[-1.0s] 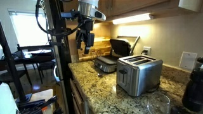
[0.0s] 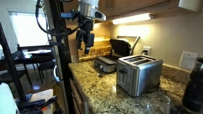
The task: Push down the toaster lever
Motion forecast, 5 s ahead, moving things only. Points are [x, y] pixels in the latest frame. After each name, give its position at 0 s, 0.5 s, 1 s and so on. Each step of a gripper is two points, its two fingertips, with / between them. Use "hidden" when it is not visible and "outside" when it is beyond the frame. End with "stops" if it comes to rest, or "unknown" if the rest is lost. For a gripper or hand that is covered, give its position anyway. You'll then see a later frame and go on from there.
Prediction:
black toaster lever: [123, 72] [123, 72] [123, 72] [123, 72] [123, 72] [123, 72] [123, 73] [123, 74] [122, 76] [122, 80] [122, 80]
gripper: [86, 54]/[79, 49] [92, 55]/[85, 50] [109, 57]/[100, 54] [117, 60]/[109, 56] [117, 60]/[109, 56] [115, 65]/[109, 61] [119, 68]/[117, 66] [119, 71]/[118, 71] [119, 77]/[119, 77] [119, 81]/[119, 80] [119, 80]/[119, 79]

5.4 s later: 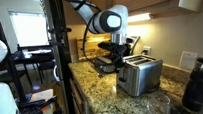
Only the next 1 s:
gripper: [117, 73]/[117, 73] [113, 59]/[111, 58] [113, 55]/[107, 53]

